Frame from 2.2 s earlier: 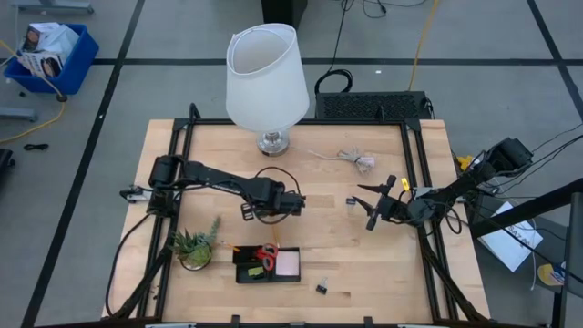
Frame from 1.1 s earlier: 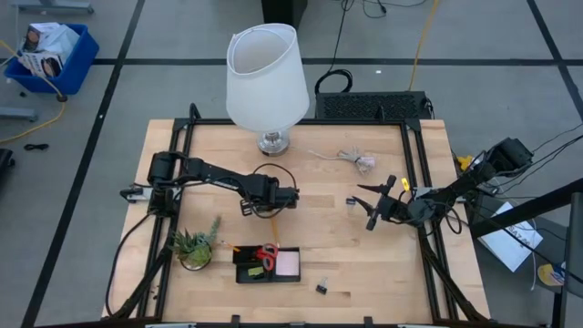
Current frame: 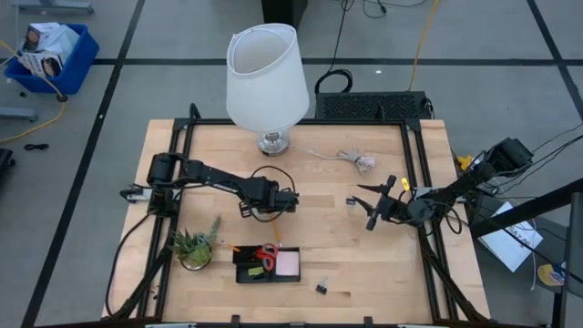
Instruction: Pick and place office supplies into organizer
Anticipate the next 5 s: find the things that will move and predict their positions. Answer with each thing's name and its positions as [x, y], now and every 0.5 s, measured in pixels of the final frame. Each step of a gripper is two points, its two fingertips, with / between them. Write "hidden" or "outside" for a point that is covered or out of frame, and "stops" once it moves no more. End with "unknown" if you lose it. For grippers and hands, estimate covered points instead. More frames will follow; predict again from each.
robot's left gripper: [267, 204]/[268, 204] [268, 202]/[268, 202] [269, 202]/[269, 202] [267, 208]/[269, 207] [259, 210]/[267, 207] [258, 216]/[267, 212] [256, 214]/[265, 211] [257, 213]/[262, 212] [257, 213]/[261, 212] stops

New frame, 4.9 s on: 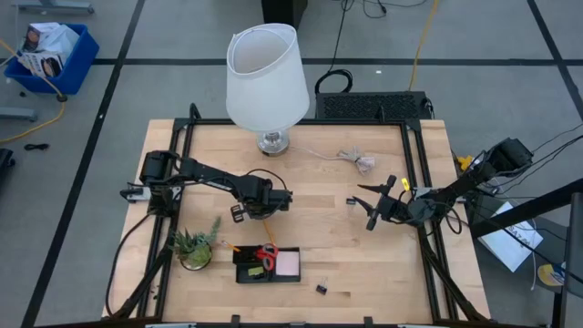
orange pencil: [267, 225] [267, 225] [266, 225] [265, 226] [263, 226] [263, 224] [263, 225] [262, 225] [276, 222] [327, 210] [336, 206]
robot's left gripper: [259, 209]/[262, 208] [259, 209]/[261, 208] [260, 208]/[261, 207] [261, 205]/[261, 205] [262, 205]/[263, 205] [262, 205]/[270, 205] [258, 209]/[266, 215] [251, 216]/[260, 216] [256, 215]/[256, 215] [271, 208]/[271, 208] [278, 203]/[279, 204]

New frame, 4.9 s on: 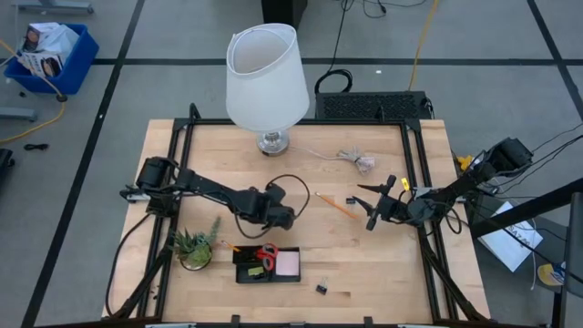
robot's left gripper: [277, 203]/[277, 204] [291, 214]/[291, 215] [271, 219]/[271, 223] [244, 215]/[244, 217] [236, 212]/[236, 215] [232, 209]/[231, 212] stops
robot's right gripper: [354, 196]/[358, 186] [354, 196]/[358, 186] [354, 196]/[358, 186] [354, 195]/[359, 185] [354, 194]/[358, 184] [354, 196]/[357, 187] [355, 189]/[359, 181] [343, 210]/[346, 200] [341, 214]/[345, 204] [345, 216]/[352, 204] [347, 221]/[353, 210]

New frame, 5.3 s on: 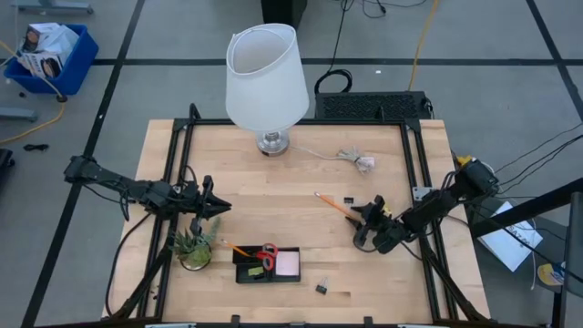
orange pencil: [338, 207] [335, 210] [330, 222] [323, 219] [311, 207] [297, 194] [283, 181] [279, 177] [279, 177] [278, 176] [281, 184]
robot's left gripper: [232, 206]/[231, 209] [232, 206]/[231, 209] [232, 206]/[231, 209] [232, 206]/[231, 209] [229, 196]/[229, 199] [227, 186]/[227, 189] [239, 177]/[238, 185] [264, 171]/[266, 180] [271, 162]/[274, 171] [273, 169]/[274, 172] [273, 168]/[273, 171]
robot's right gripper: [348, 220]/[353, 211] [349, 219]/[350, 218] [343, 228]/[343, 227] [337, 225]/[337, 224] [324, 217]/[324, 216] [302, 202]/[302, 201] [297, 189]/[297, 188] [293, 182]/[293, 181] stops

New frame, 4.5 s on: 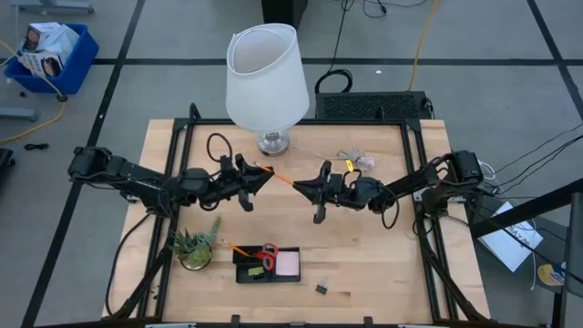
orange pencil: [278, 176] [281, 184] [285, 214] [285, 221] [284, 221] [284, 224] [283, 228] [285, 217] [290, 206] [298, 198] [300, 198]
robot's left gripper: [273, 169]/[274, 172] [273, 168]/[273, 171] [274, 179]/[274, 179] [276, 193]/[276, 196] [276, 194]/[276, 201] [276, 195]/[276, 202] [276, 195]/[276, 202] [276, 196]/[276, 203] [276, 197]/[276, 203] [273, 183]/[275, 190] [273, 179]/[277, 195]
robot's right gripper: [293, 184]/[293, 183] [292, 186]/[292, 185] [291, 193]/[292, 188] [296, 219]/[295, 215] [308, 232]/[307, 218] [306, 228]/[305, 218] [307, 224]/[307, 224] [302, 215]/[302, 214] [310, 215]/[310, 214] [319, 200]/[319, 199] [321, 206]/[321, 205]

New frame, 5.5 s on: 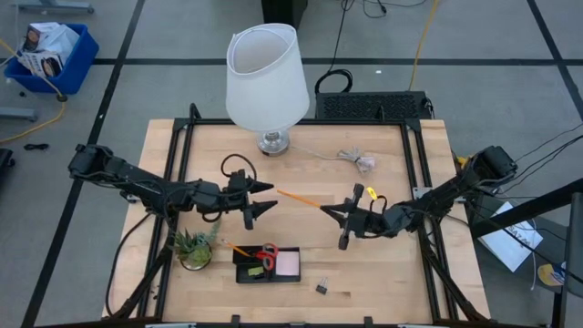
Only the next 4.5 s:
orange pencil: [302, 200] [312, 199] [324, 184] [326, 177] stops
black binder clip: [349, 203] [349, 203] [349, 203] [349, 203] [349, 203] [349, 203] [349, 202] [343, 207] [341, 223] [339, 226]
robot's right gripper: [320, 206]/[321, 206] [321, 208]/[321, 208] [320, 217]/[322, 210] [329, 236]/[330, 220] [347, 211]/[352, 201] [350, 209]/[355, 199] [346, 207]/[350, 198] [346, 211]/[348, 205] [341, 221]/[341, 220] [339, 224]/[339, 224]

